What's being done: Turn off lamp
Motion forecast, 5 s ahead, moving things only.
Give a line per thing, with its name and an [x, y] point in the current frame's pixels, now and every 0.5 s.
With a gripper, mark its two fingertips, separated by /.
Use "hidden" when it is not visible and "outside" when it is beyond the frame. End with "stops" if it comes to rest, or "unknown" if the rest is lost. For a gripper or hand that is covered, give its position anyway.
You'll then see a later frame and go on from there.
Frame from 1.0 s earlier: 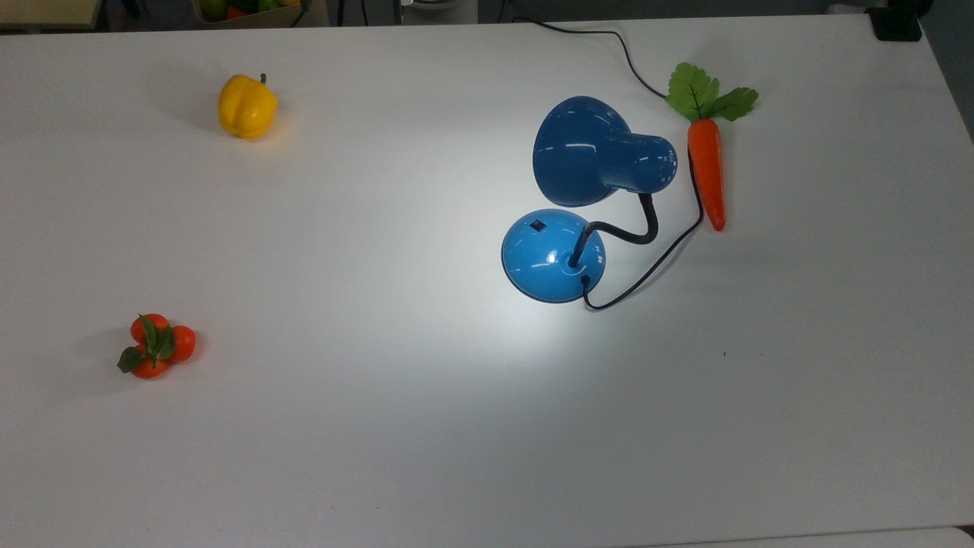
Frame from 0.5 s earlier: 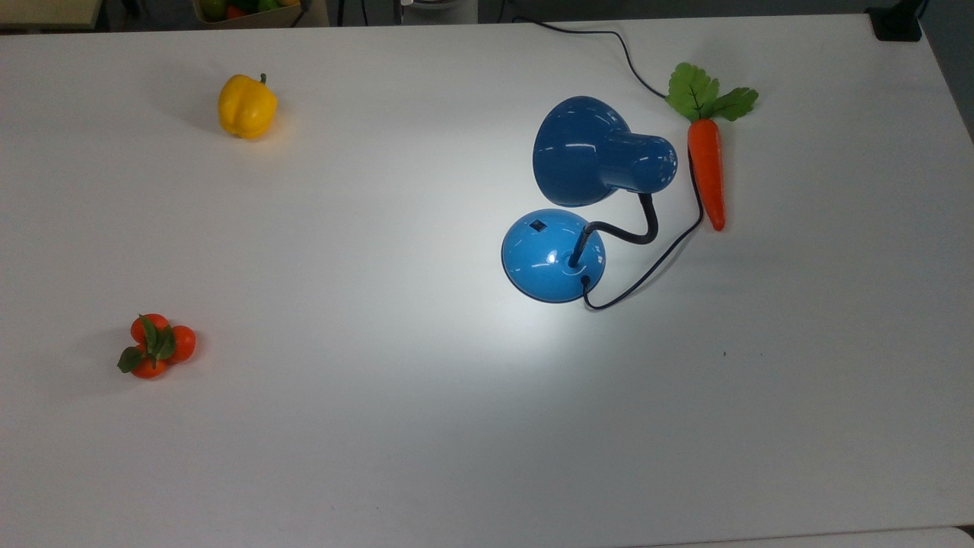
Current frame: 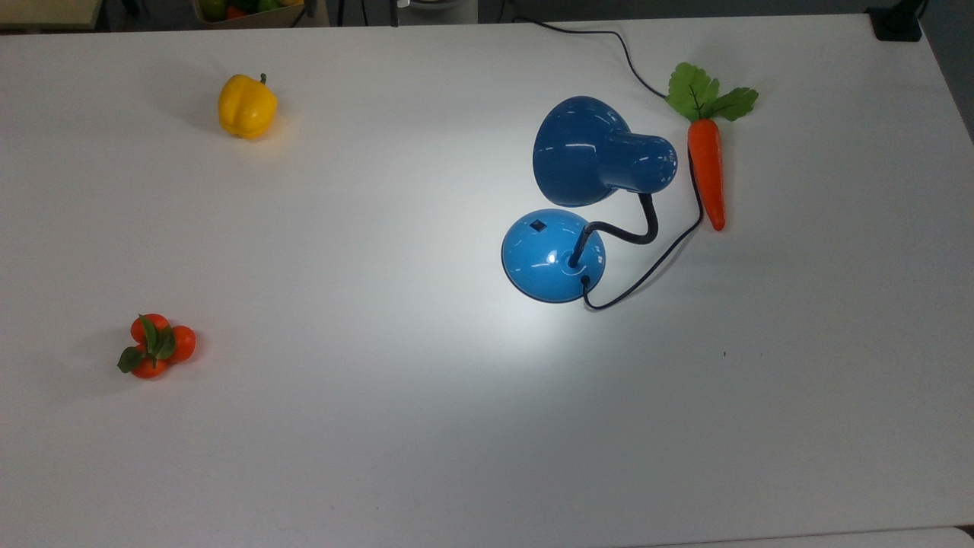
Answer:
gripper: [315, 15]/[389, 23] [351, 26]/[353, 26] [395, 75]/[395, 75] [455, 138]/[456, 137] [487, 168]/[488, 168] [508, 199]/[508, 199] [518, 211]/[519, 211] [524, 224]/[524, 224] [533, 222]/[533, 222] [534, 221]/[535, 221] [525, 210]/[526, 210]

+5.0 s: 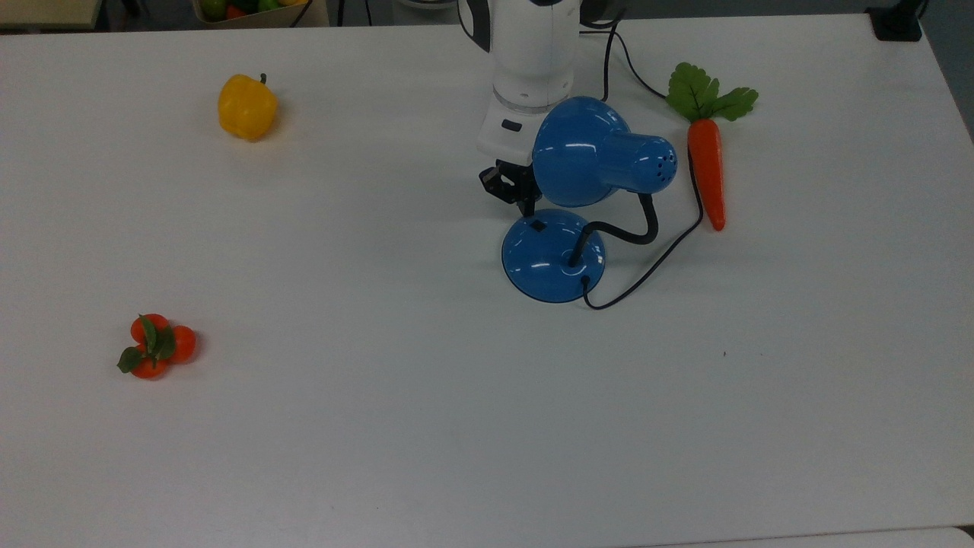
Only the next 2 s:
gripper: [526, 211]/[527, 211] [498, 145]/[498, 145] [421, 86]/[421, 86] [341, 38]/[348, 39] [286, 13]/[359, 21]

